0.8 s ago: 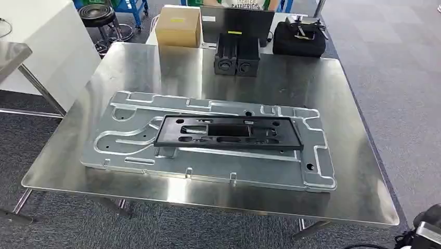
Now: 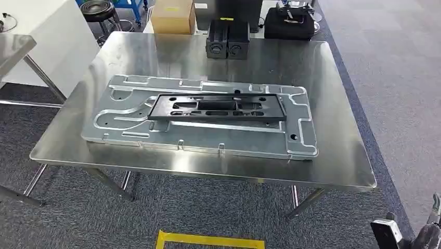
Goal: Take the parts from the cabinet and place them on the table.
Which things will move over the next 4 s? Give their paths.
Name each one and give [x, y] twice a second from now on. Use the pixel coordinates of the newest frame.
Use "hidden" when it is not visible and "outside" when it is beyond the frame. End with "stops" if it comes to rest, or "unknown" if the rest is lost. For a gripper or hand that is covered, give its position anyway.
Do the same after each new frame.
robot's right hand: [433, 205] [440, 241] outside outside outside outside outside outside outside

